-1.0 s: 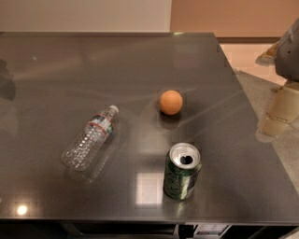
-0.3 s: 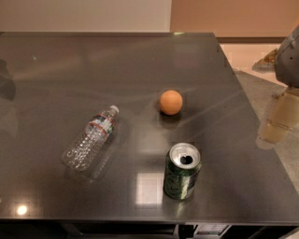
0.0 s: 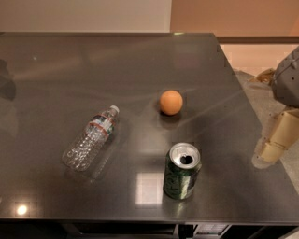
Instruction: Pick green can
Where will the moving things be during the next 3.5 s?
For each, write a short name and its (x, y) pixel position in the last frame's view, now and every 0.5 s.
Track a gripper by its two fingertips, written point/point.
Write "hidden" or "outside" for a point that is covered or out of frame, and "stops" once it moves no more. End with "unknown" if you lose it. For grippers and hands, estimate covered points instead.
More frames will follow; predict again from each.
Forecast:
green soda can: (182, 171) (182, 171) (182, 171) (182, 171) (182, 171) (180, 165) (178, 152) (176, 141)
robot gripper: (249, 81)/(257, 165) (219, 106)/(234, 193) (195, 119)/(211, 207) (181, 123)/(195, 206) (171, 129)/(182, 201) (167, 140)/(172, 180) (163, 128)/(169, 164) (160, 117)/(166, 151)

